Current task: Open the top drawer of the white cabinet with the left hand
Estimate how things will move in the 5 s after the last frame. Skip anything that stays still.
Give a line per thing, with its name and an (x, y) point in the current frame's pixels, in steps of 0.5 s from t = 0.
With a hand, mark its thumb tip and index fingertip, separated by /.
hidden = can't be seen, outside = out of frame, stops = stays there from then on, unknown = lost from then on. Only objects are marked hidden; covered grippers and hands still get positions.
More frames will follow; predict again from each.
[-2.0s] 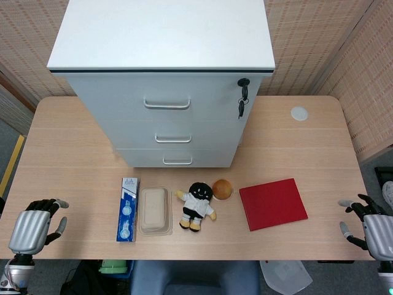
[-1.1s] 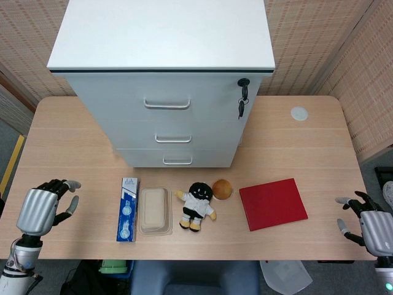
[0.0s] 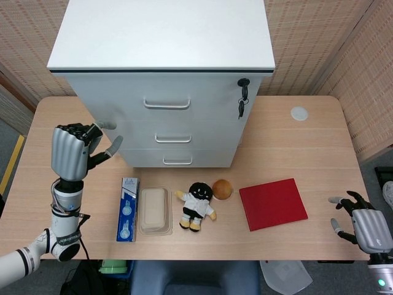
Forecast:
white drawer with lock and keys: (166, 96) (166, 96) (166, 96) (166, 96) (166, 96) (166, 96) (166, 98) (166, 100) (166, 101) (166, 103) (166, 105)
left robot hand: (121, 137)/(115, 126) (134, 121)/(128, 112) (149, 115)/(142, 107) (151, 110)/(147, 103) (152, 108)/(149, 103) (152, 108)/(149, 103) (153, 111)/(150, 106) (152, 114)/(149, 109) (152, 116)/(149, 112) (152, 119)/(148, 116) (151, 122)/(148, 120)

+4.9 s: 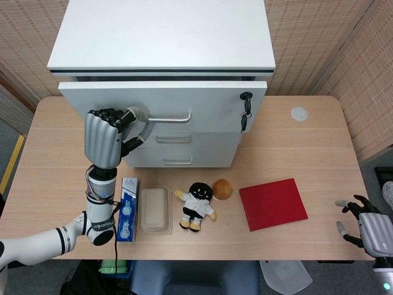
white drawer with lock and keys: (166, 104) (166, 106) (166, 107) (166, 108) (166, 110) (166, 112) (166, 114) (166, 116) (165, 118) stops
left robot hand: (151, 122)/(148, 119) (151, 124)/(147, 122) (151, 127)/(147, 125) (152, 129)/(147, 128) (152, 133)/(148, 132) (152, 137)/(148, 136) (152, 141)/(147, 141) (152, 145)/(147, 145) (152, 149)/(147, 150) (148, 156)/(143, 157) (131, 168)/(126, 169)

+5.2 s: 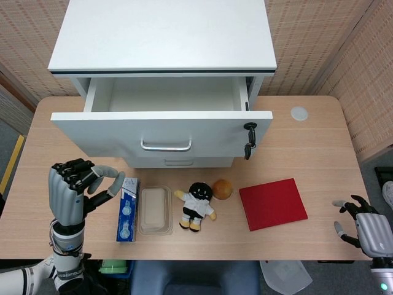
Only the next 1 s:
left robot hand: (122, 173)/(117, 175) (78, 172)/(69, 179) (50, 190)/(47, 185)
right robot hand: (336, 222)/(333, 203) (335, 221)/(332, 201) (331, 217)/(327, 197)

